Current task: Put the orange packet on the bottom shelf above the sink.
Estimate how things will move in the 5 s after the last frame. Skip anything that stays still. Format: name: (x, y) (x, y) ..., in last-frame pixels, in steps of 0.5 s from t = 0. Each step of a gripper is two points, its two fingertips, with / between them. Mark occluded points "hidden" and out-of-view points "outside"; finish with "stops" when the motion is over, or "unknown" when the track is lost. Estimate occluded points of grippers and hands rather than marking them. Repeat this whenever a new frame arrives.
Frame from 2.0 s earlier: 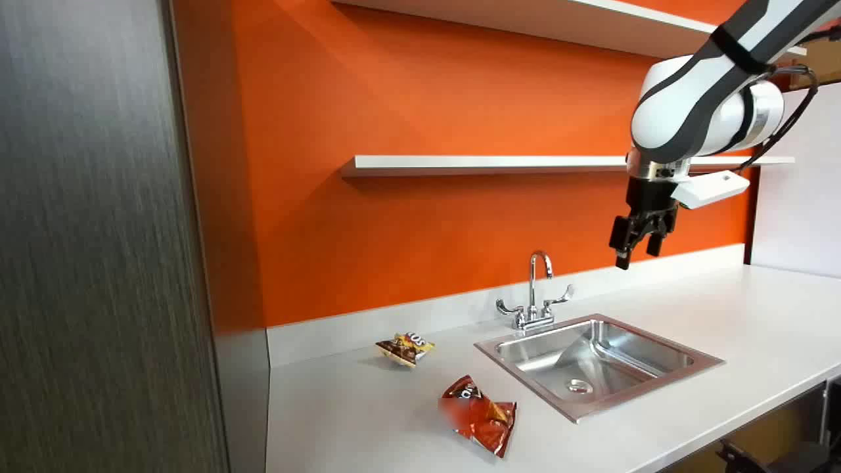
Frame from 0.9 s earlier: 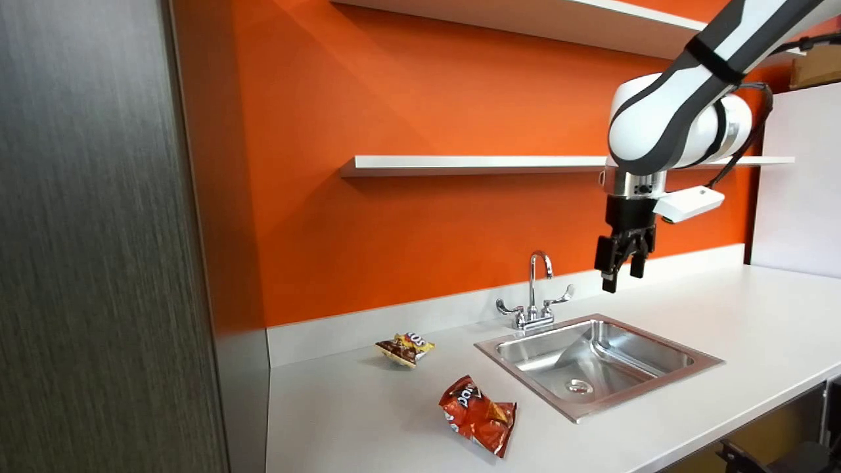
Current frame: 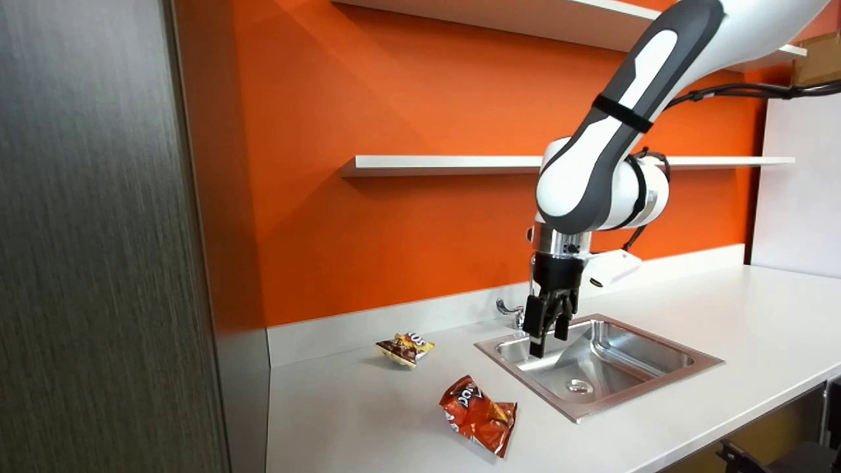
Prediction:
orange Doritos packet: (478, 417) (478, 417) (478, 417) (478, 417) (478, 417) (478, 416) (480, 406) (480, 396) (480, 386) (481, 366) (486, 317)
gripper: (558, 338)/(539, 354) (535, 370)/(518, 391) (519, 387)/(502, 409) (505, 392)/(489, 415) (502, 392)/(488, 416) (493, 396)/(481, 417) (488, 403)/(484, 411) (487, 396)/(486, 397) (485, 390)/(485, 391) (485, 368)/(485, 368) (491, 329)/(491, 329)

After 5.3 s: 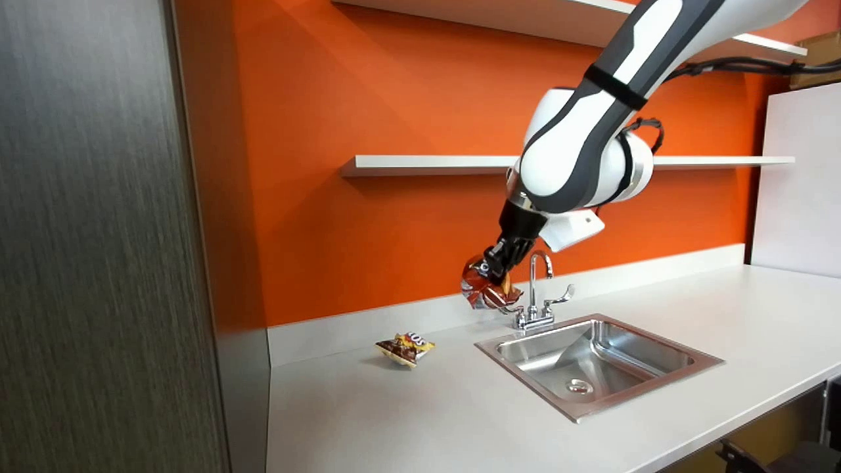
orange Doritos packet: (489, 285) (481, 225) (474, 165) (465, 123) (451, 118) (444, 128) (437, 137) (429, 141) stops
gripper: (496, 283)/(495, 284) (498, 212)/(497, 212) (484, 152)/(483, 152) (474, 120)/(473, 120) (460, 118)/(459, 118) (449, 122)/(448, 122) (444, 136)/(444, 136) (442, 142)/(435, 144) (447, 133)/(422, 138) (456, 113)/(423, 118) (477, 102)/(441, 108)

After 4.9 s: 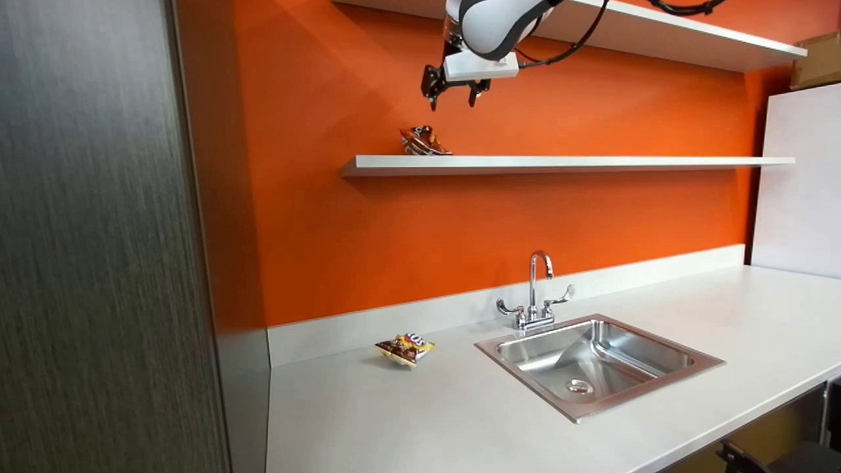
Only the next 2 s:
gripper: (469, 103)/(435, 108) (505, 109)/(466, 114) (558, 153)/(515, 160) (603, 218)/(561, 227) (623, 269)/(591, 279)

